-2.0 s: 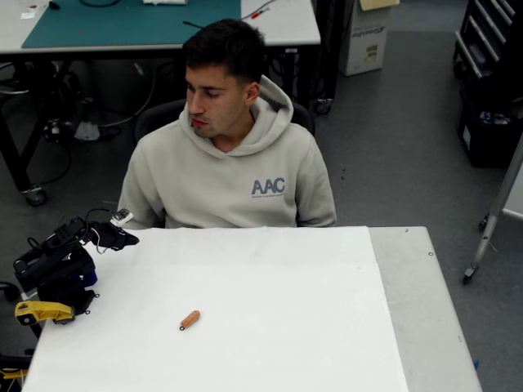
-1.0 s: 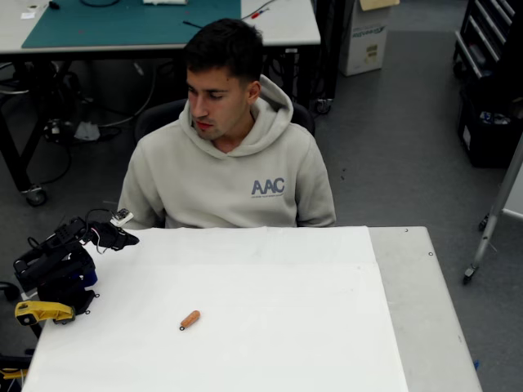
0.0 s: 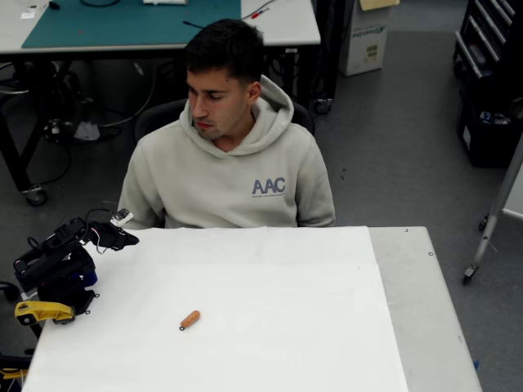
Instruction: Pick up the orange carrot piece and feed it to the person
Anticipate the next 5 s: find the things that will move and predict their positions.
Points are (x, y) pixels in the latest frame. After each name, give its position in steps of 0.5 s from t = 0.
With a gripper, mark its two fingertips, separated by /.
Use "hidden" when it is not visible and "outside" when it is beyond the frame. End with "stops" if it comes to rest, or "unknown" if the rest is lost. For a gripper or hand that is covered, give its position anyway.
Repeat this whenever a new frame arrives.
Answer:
gripper: (144, 237)/(144, 237) (144, 237)/(144, 237) (144, 236)/(144, 237) (143, 237)/(144, 237) (148, 226)/(148, 226) (168, 223)/(168, 223) (190, 245)/(190, 246) (190, 284)/(190, 285) (182, 306)/(182, 306) (187, 310)/(187, 311) (187, 312)/(187, 313)

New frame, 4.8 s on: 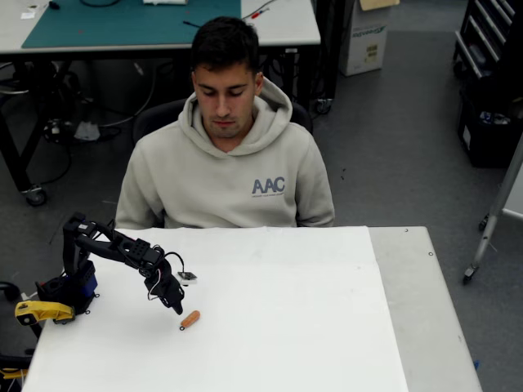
orange carrot piece: (190, 319) (190, 319) (190, 319) (190, 319) (190, 319) (190, 319) (190, 319) (190, 319) (192, 318) (205, 298) (224, 252)
gripper: (187, 313)/(187, 313) (187, 312)/(187, 313) (189, 312)/(191, 317) (189, 313)/(192, 323) (188, 315)/(192, 325) (188, 315)/(192, 326) (192, 318)/(196, 329) (193, 319)/(195, 323) (193, 323)/(194, 327) (206, 303)/(208, 306) (233, 247)/(236, 249)

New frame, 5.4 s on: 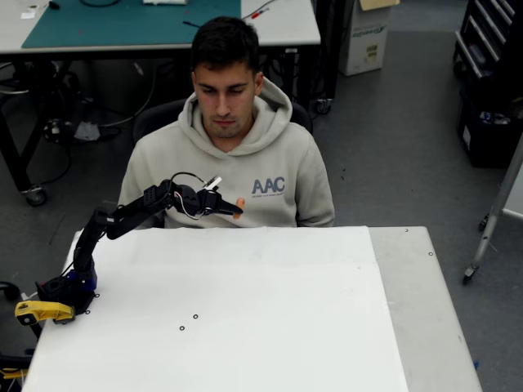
orange carrot piece: (239, 208) (238, 184) (232, 158) (222, 134) (228, 143) (227, 145) (225, 143) (225, 141) (225, 139) stops
gripper: (242, 209)/(244, 209) (242, 180)/(244, 179) (235, 158)/(236, 156) (224, 128)/(223, 127) (235, 146)/(235, 144) (230, 142)/(230, 139) (230, 142)/(230, 139) (228, 139)/(228, 137) (228, 138)/(228, 131) (240, 150)/(239, 143) (238, 151)/(238, 150)

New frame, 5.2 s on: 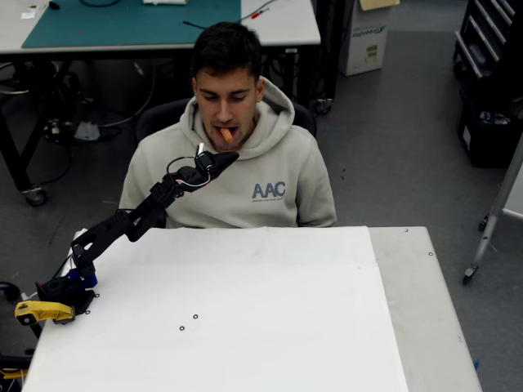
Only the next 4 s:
gripper: (238, 150)/(238, 150) (246, 165)/(246, 165) (234, 179)/(234, 179) (211, 204)/(212, 204) (171, 227)/(171, 228) (157, 240)/(158, 240) (141, 243)/(141, 243) (139, 239)/(139, 239) (139, 238)/(139, 239)

